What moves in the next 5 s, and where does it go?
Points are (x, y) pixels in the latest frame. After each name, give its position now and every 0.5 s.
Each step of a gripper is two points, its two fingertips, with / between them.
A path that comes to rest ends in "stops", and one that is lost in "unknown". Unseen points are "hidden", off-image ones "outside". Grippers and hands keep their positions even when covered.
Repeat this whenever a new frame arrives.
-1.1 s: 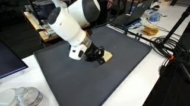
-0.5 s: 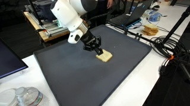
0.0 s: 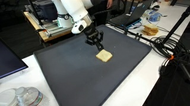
gripper: (98, 48)/(101, 46) (101, 44)/(104, 43) (102, 43)/(105, 42) (104, 41)/(106, 40) (107, 38)/(109, 37) (109, 36)/(111, 36) (112, 36)/(114, 35) (113, 39)/(115, 39) (113, 44)/(115, 44) (108, 48)/(111, 48) (104, 47)/(107, 46)

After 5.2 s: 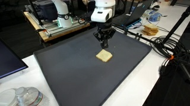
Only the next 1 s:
gripper: (103, 45)/(106, 44) (100, 38)/(103, 38) (97, 34)/(99, 33)

